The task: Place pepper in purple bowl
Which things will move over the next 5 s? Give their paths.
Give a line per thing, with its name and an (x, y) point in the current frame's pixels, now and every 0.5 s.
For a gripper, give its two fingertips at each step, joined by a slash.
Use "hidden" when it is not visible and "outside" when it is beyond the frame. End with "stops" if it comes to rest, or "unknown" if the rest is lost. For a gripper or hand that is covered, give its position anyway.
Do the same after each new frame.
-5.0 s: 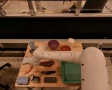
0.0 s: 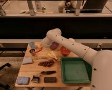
red chili pepper: (39, 51) (40, 49) (42, 47) (43, 46) (45, 45) (47, 44) (50, 42) (51, 42) (50, 42) (51, 42) (52, 44)
robot's right gripper: (41, 49)/(40, 48) (43, 47)/(42, 46) (44, 45)/(43, 44) (45, 44)/(44, 44) (46, 44)/(46, 43) (49, 43)/(49, 42) (52, 41)/(52, 40) (52, 41)/(52, 40) (53, 43)/(51, 38) (54, 45)/(51, 36) (54, 45)/(51, 35)

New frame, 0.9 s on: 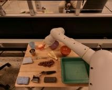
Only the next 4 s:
red chili pepper: (41, 47) (43, 46) (44, 45) (47, 44) (50, 43) (51, 42) (50, 42) (50, 41) (52, 43)
robot's right gripper: (43, 46)/(43, 45) (45, 45)/(45, 44) (46, 44)/(45, 43) (48, 43)/(48, 42) (52, 42)/(51, 41) (52, 41)/(52, 40) (52, 42)/(51, 39) (54, 45)/(51, 36) (54, 45)/(51, 36)

